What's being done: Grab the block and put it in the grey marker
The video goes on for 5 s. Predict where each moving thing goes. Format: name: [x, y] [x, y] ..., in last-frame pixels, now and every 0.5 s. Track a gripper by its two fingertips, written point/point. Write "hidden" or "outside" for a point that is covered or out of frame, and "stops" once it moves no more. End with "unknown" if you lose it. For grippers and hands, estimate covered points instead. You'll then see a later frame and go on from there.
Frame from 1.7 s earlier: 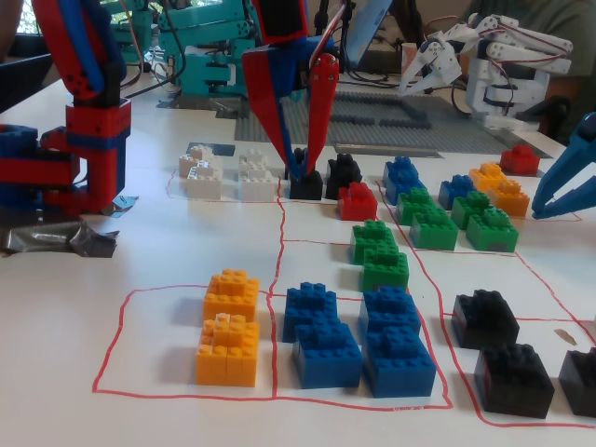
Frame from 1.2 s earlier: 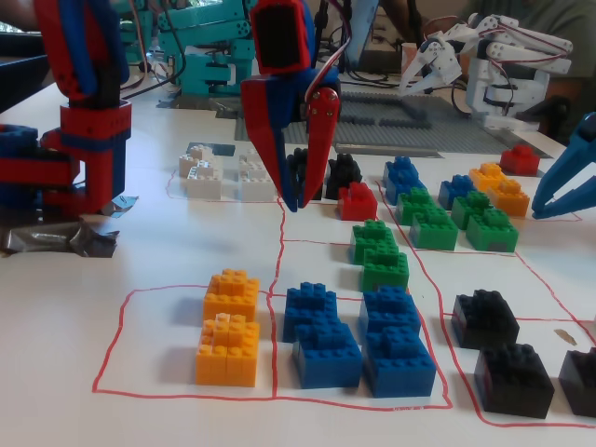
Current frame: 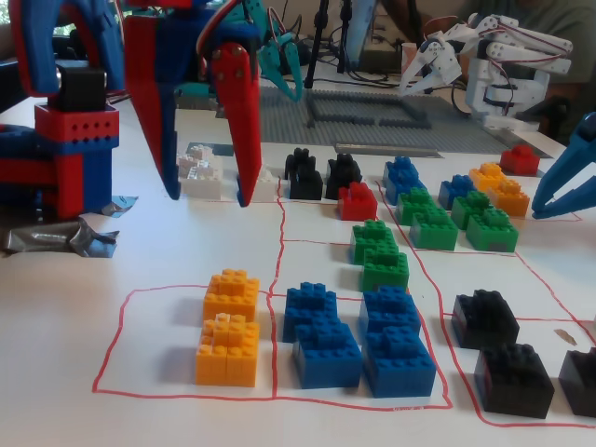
orange toy block: [227, 350] [227, 350] [227, 350] [227, 350] [227, 350] [227, 350] [227, 350] [227, 350] [211, 353] [206, 314] [222, 221]
left gripper: [175, 199]/[243, 206] [165, 234]/[246, 239] [155, 268]/[248, 273] [148, 299]/[249, 311] [173, 318]/[273, 335] [192, 323]/[291, 339] [180, 332]/[276, 345] [177, 343]/[265, 357] [180, 344]/[248, 358] [175, 306]/[244, 321] [191, 219]/[255, 230]

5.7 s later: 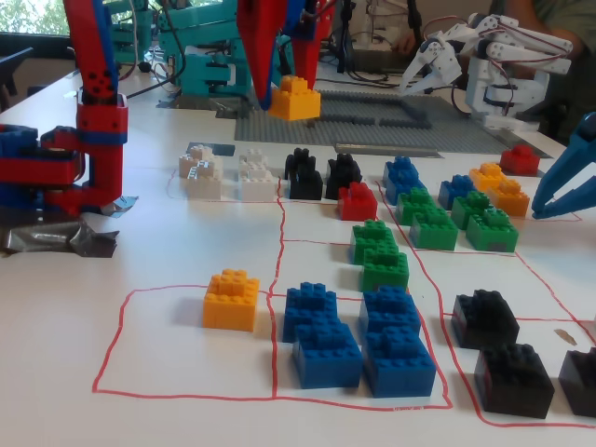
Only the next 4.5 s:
orange toy block: [294, 99] [248, 99] [212, 104] [216, 129] [215, 141] stops
left gripper: [264, 110]/[308, 98] [224, 110]/[252, 99] [193, 116]/[208, 105] [200, 138]/[212, 124] [207, 134]/[219, 120] [235, 100]/[244, 92] [263, 66]/[270, 63] [279, 79]/[286, 77] [299, 124]/[306, 120] [315, 157]/[322, 153]

